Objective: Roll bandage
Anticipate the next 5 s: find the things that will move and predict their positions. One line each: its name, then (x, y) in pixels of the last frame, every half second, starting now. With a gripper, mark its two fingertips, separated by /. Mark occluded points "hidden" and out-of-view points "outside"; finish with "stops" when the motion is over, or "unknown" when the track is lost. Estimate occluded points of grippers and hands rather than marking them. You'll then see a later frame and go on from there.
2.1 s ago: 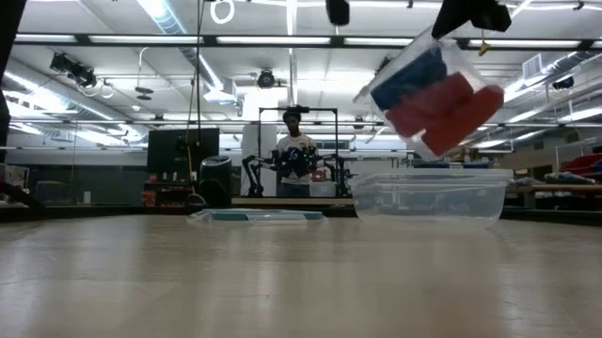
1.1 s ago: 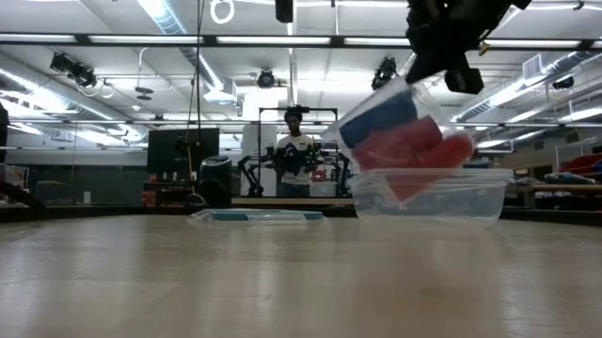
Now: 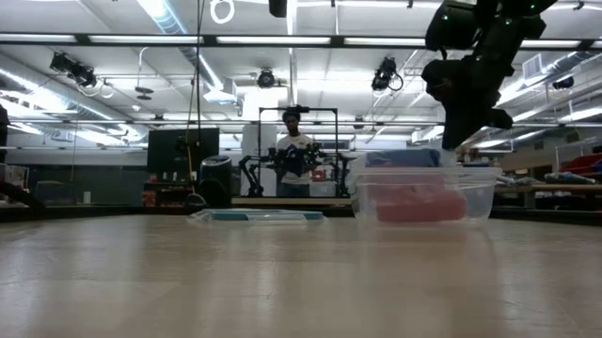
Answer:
clear bag of rolled bandages: (413, 185) (414, 201) (414, 203) (417, 205) stops
robot's left gripper: outside outside outside outside outside outside (276, 9)/(278, 1) (239, 80)/(242, 75) (279, 82)/(283, 74) (275, 97)/(278, 89) (255, 118)/(257, 110)
robot's right gripper: (444, 148)/(447, 150) (444, 112)/(453, 120) (423, 148)/(428, 153) (423, 199)/(427, 202) (425, 145)/(429, 150) (419, 95)/(423, 102) (363, 69)/(367, 78) (315, 84)/(319, 91) (313, 93)/(315, 100) (299, 77)/(301, 84) (284, 74)/(289, 80)

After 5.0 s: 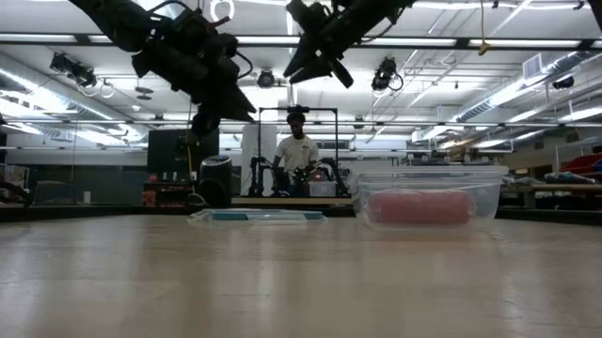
clear lid with teal rim: (258, 216) (258, 216) (258, 216) (258, 216) (256, 218) (245, 223) (233, 227) stops
robot's left gripper: (255, 118)/(257, 110) (248, 166)/(250, 160) (222, 219)/(222, 215) (236, 186)/(236, 181) (235, 217)/(237, 218) (215, 204)/(217, 196) (250, 65)/(251, 58) (245, 45)/(246, 36) (195, 162)/(200, 155) (187, 180)/(193, 176) (182, 186)/(189, 182)
robot's right gripper: (284, 74)/(289, 80) (272, 64)/(277, 71) (262, 48)/(266, 54) (252, 29)/(256, 35) outside outside/(291, 3) (372, 1)/(372, 5) (383, 83)/(384, 90) (328, 88)/(331, 98) (317, 119)/(320, 129) (282, 163)/(287, 170)

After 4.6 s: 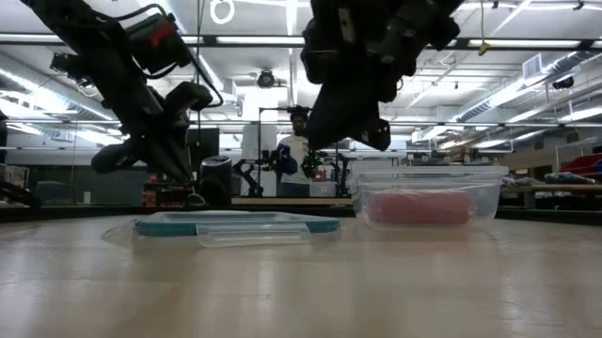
robot's left gripper: (185, 182)/(192, 177) (180, 189)/(187, 185) (191, 201)/(198, 197) (191, 206)/(198, 202) (188, 208)/(201, 200) (195, 204)/(208, 196) (204, 199)/(217, 190) (204, 199)/(216, 189) (200, 201)/(213, 191) (188, 207)/(202, 199) (188, 208)/(202, 201)
robot's right gripper: (310, 131)/(313, 141) (279, 166)/(285, 173) (284, 171)/(290, 178) (285, 171)/(291, 179) (281, 166)/(291, 179) (281, 160)/(289, 176) (296, 168)/(308, 184) (309, 170)/(321, 184) (305, 161)/(318, 176) (304, 161)/(317, 175) (315, 180)/(325, 187)

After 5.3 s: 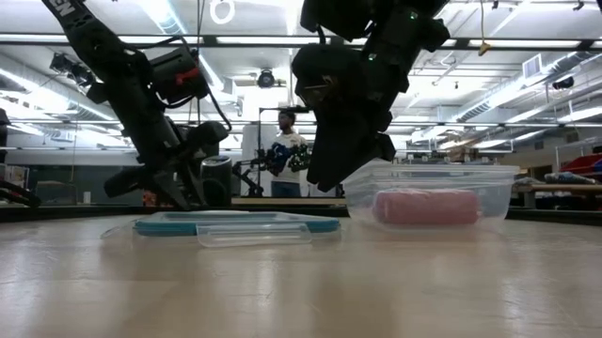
clear bag of rolled bandages: (426, 207) (426, 207) (426, 207) (458, 208) (490, 209) stops
clear plastic container: (429, 196) (429, 196) (429, 196) (459, 196) (489, 195) stops
clear lid with teal rim: (233, 227) (237, 228) (238, 228) (239, 229) (240, 229) (239, 230) (240, 230) (241, 231) stops
robot's left gripper: (191, 213)/(204, 206) (209, 210)/(222, 201) (208, 211)/(221, 202) (207, 211)/(220, 202) (208, 210)/(221, 200) (202, 213)/(214, 202) (196, 214)/(209, 203) (196, 199)/(208, 187) (175, 212)/(189, 203) (191, 214)/(205, 205) (190, 223)/(204, 214)
robot's right gripper: (313, 179)/(323, 187) (317, 179)/(325, 188) (344, 183)/(349, 192) (385, 227)/(393, 232) (382, 211)/(388, 217) (358, 169)/(361, 178) (330, 178)/(333, 184) (327, 178)/(330, 184) (325, 180)/(327, 185) (323, 182)/(325, 186) (333, 178)/(332, 184)

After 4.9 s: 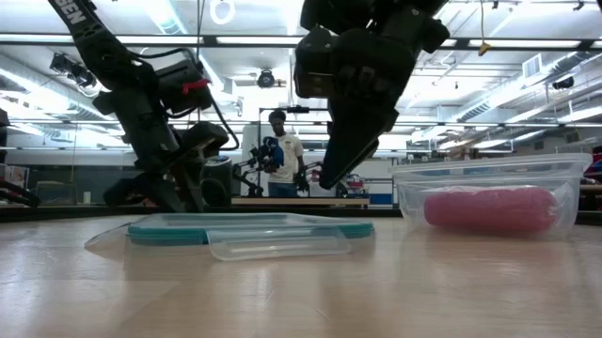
clear lid with teal rim: (245, 232) (245, 233) (238, 231) (243, 227) (257, 223) (287, 213) (312, 198) (315, 192) (314, 189) (300, 212) (285, 234)
robot's left gripper: (187, 224)/(202, 215) (198, 219)/(211, 209) (202, 216)/(215, 205) (218, 205)/(231, 193) (228, 200)/(229, 198) (248, 175)/(248, 175) (262, 146)/(262, 146) (263, 140)/(263, 140) (267, 125)/(267, 125) (270, 116)/(270, 116) (274, 115)/(274, 115)
robot's right gripper: (326, 179)/(326, 184) (379, 205)/(373, 209) (373, 238)/(368, 241) (365, 238)/(360, 240) (343, 225)/(340, 226) (359, 173)/(358, 178) (339, 119)/(341, 125) (324, 105)/(331, 132) (317, 116)/(323, 146) (309, 112)/(310, 139) (310, 115)/(309, 129)

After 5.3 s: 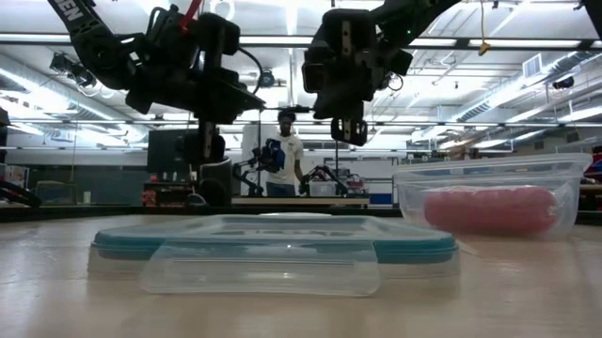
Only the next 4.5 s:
clear lid with teal rim: (277, 247) (277, 247) (277, 247) (277, 247) (274, 247) (271, 247) (268, 247) (267, 230) (268, 218) (275, 210)
robot's left gripper: (267, 105)/(267, 105) (245, 80)/(245, 80) outside (234, 10)/(234, 10) (141, 103)/(141, 103) (122, 161)/(122, 161) (116, 226)/(116, 226) (133, 228)/(133, 228) (142, 226)/(142, 226) (149, 224)/(149, 224)
robot's right gripper: (317, 108)/(317, 114) (313, 122)/(320, 148) (313, 114)/(321, 141) (310, 149)/(321, 173) (318, 180)/(329, 201) (328, 205)/(337, 220) (313, 201)/(321, 220) (286, 187)/(294, 204) (259, 165)/(264, 183) (252, 161)/(254, 174)

